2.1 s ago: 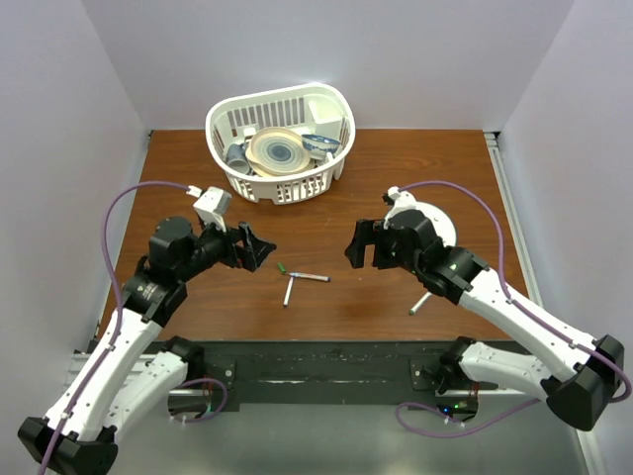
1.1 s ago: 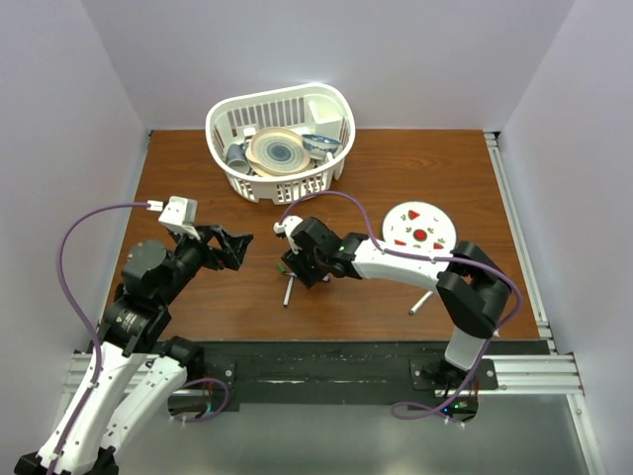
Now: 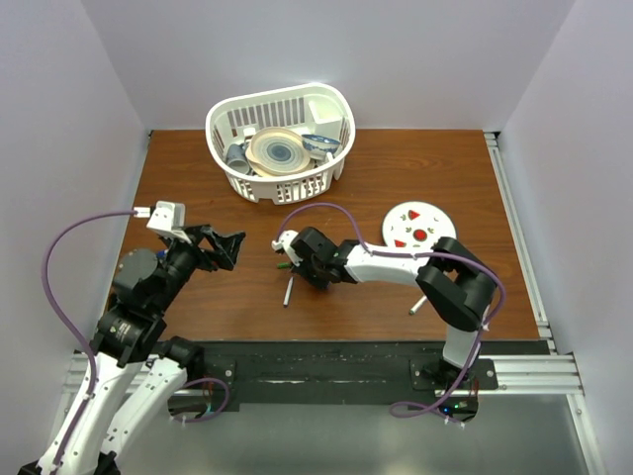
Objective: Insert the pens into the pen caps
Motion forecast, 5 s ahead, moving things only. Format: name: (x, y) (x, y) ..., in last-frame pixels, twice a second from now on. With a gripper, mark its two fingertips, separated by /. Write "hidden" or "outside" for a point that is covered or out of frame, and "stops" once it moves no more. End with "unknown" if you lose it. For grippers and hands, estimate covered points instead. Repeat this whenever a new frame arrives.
white pen with blue tip: hidden hidden (302, 263) (296, 267) (297, 272) (299, 273) (315, 274) (325, 274) stops
robot's left gripper: (210, 225)/(242, 231) (233, 241)/(257, 242) (271, 255)/(286, 255) (297, 258)/(297, 258) (298, 261)/(298, 261) (280, 254)/(297, 253) (192, 241)/(207, 215) (134, 275)/(140, 248) (130, 289)/(133, 266) (131, 295)/(134, 274) (133, 290)/(135, 278)
robot's right gripper: (313, 281)/(315, 277) (328, 281)/(328, 280) (307, 272)/(307, 272) (299, 276)/(300, 275) (293, 287)/(300, 281) (298, 286)/(298, 286) (316, 283)/(316, 282) (327, 284)/(327, 284) stops

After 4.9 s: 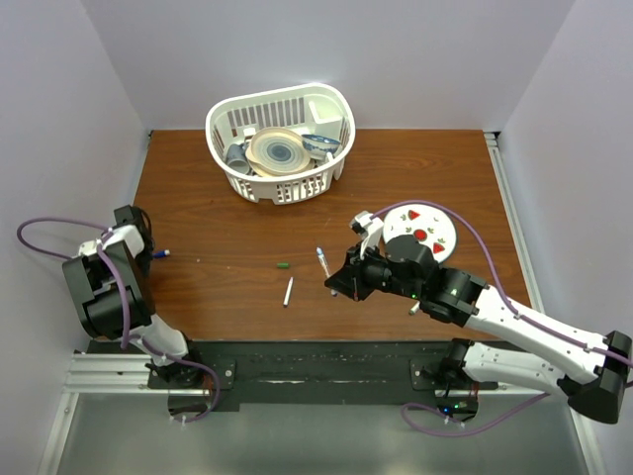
white pen with blue tip: (326, 271) (329, 268) (332, 267) (336, 267) (341, 267) (343, 270) (318, 288) (296, 299) (286, 295) stops
robot's left gripper: (132, 291)/(134, 276) (134, 287)/(134, 284) (191, 271)/(192, 269) (226, 267)/(228, 266) (223, 262)/(234, 254) (224, 259)/(225, 259) (248, 263)/(248, 263) (283, 251)/(283, 251) (280, 252)/(280, 252) (277, 248)/(277, 248) (275, 246)/(275, 246)
robot's right gripper: (328, 281)/(328, 281) (331, 278)/(331, 278) (333, 276)/(334, 276) (336, 278)/(336, 278) (341, 278)/(342, 278) (347, 279)/(347, 278) (329, 298)/(329, 297) (294, 314)/(295, 314) (285, 303)/(286, 303) stops

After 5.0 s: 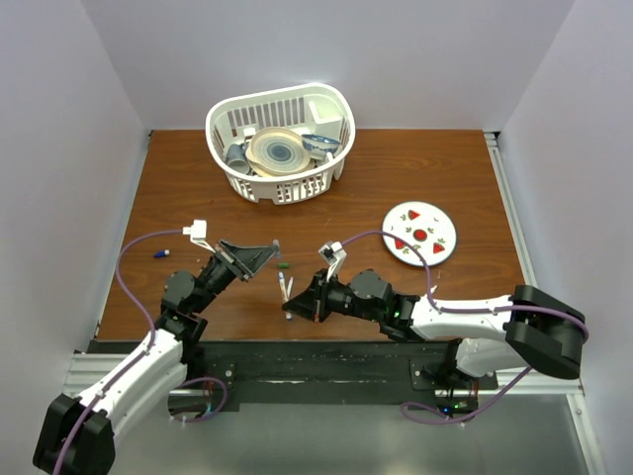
white pen with blue tip: (285, 295) (285, 295) (285, 296) (284, 297) (283, 298) (283, 299) (283, 299) (284, 297) (283, 294) (281, 289) (282, 280)
robot's left gripper: (275, 246)/(275, 246) (275, 248)/(275, 248) (276, 253)/(276, 253) (275, 253)/(275, 253) (274, 251)/(274, 251) (273, 252)/(273, 252) (273, 252)/(273, 252) (273, 252)/(273, 252) (273, 253)/(273, 253) (273, 256)/(273, 256) (274, 260)/(276, 262)
robot's right gripper: (284, 306)/(284, 306) (284, 306)/(284, 306) (284, 306)/(285, 306) (284, 308)/(284, 307) (283, 309)/(283, 309) (282, 309)/(283, 309) (282, 310)/(282, 310) (284, 308)/(284, 308) (283, 307)/(283, 307) (280, 297)/(281, 297) (283, 287)/(283, 286)

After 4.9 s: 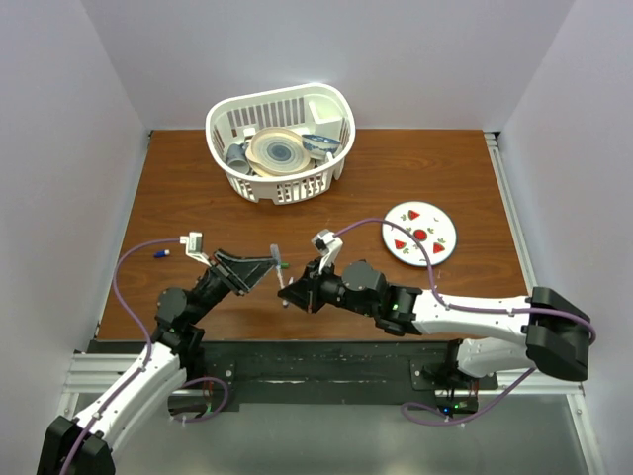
robot's left gripper: (274, 257)/(275, 258) (278, 259)/(280, 262) (278, 261)/(280, 266) (283, 266)/(284, 271) (284, 266)/(284, 269) (285, 267)/(286, 269) (287, 267)/(287, 268) (285, 262)/(286, 274) (284, 246)/(288, 258) (288, 249)/(288, 249) (281, 260)/(281, 260)
robot's right gripper: (281, 291)/(281, 291) (284, 285)/(285, 284) (288, 284)/(288, 284) (288, 289)/(288, 288) (285, 292)/(285, 292) (284, 292)/(285, 292) (281, 294)/(285, 291) (277, 295)/(278, 294) (279, 300)/(280, 299) (280, 302)/(281, 301) (286, 305)/(287, 304)

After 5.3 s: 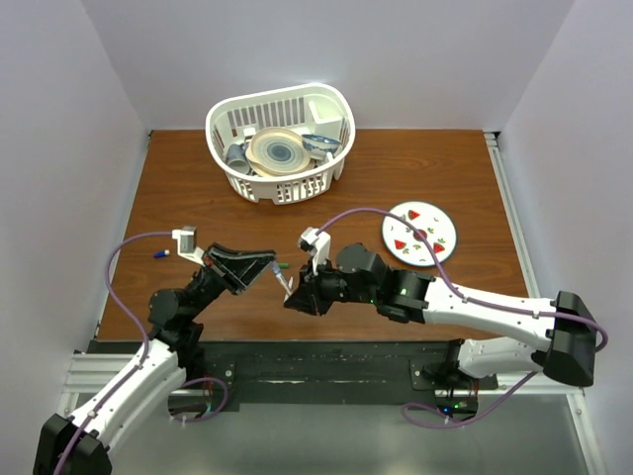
white pen with blue tip: (286, 288) (290, 278) (292, 278) (292, 277) (301, 276) (315, 306) (323, 345) (326, 353) stops
translucent pen cap: (274, 264) (277, 254) (279, 255) (279, 253) (291, 252) (312, 256) (313, 259) (305, 262) (299, 269) (278, 262) (264, 258)
robot's left gripper: (276, 257)/(276, 257) (280, 246)/(280, 246) (282, 247)/(282, 247) (284, 244)/(284, 245) (289, 236)/(289, 236) (320, 254)/(321, 254) (316, 256)/(316, 256) (305, 246)/(305, 246) (306, 261)/(306, 261) (276, 239)/(277, 239) (264, 245)/(264, 245)
robot's right gripper: (287, 298)/(288, 297) (289, 286)/(290, 285) (290, 284)/(291, 282) (286, 282)/(287, 280) (289, 275)/(289, 272) (328, 282)/(338, 265) (345, 291)/(363, 280) (347, 308)/(367, 305) (343, 326)/(360, 318) (326, 350)/(334, 336) (309, 350)/(313, 342)

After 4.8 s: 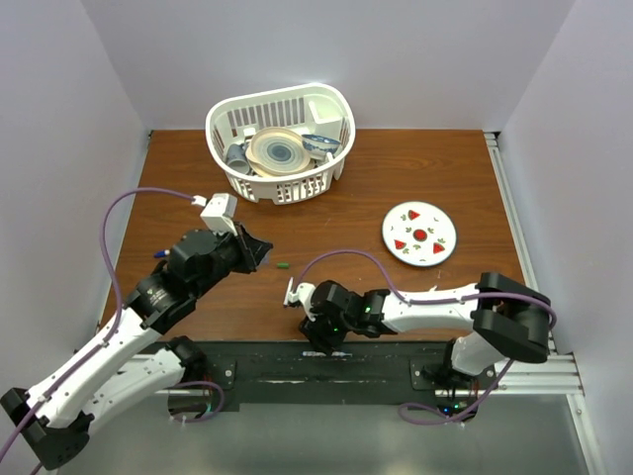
white pen with blue tip: (326, 353) (326, 353) (325, 353) (318, 353) (318, 353) hidden hidden hidden hidden (321, 309) (321, 309)
translucent pen cap: (265, 257) (262, 259) (258, 258) (253, 251) (247, 251) (241, 247) (241, 247) (247, 248) (250, 246) (234, 235) (228, 239)
robot's left gripper: (268, 243)/(269, 243) (261, 245)/(262, 245) (262, 244)/(263, 244) (256, 233)/(257, 233) (251, 235)/(252, 235) (242, 231)/(243, 231) (242, 230)/(242, 230) (249, 232)/(250, 232) (251, 232)/(251, 232) (236, 212)/(237, 212) (228, 222)/(229, 222)
robot's right gripper: (314, 349)/(321, 336) (312, 353)/(316, 345) (308, 355)/(312, 345) (304, 352)/(306, 345) (307, 346)/(307, 346) (298, 323)/(298, 323) (307, 321)/(307, 321) (311, 318)/(308, 313) (310, 315)/(305, 307) (308, 307)/(326, 298) (316, 305)/(326, 313)

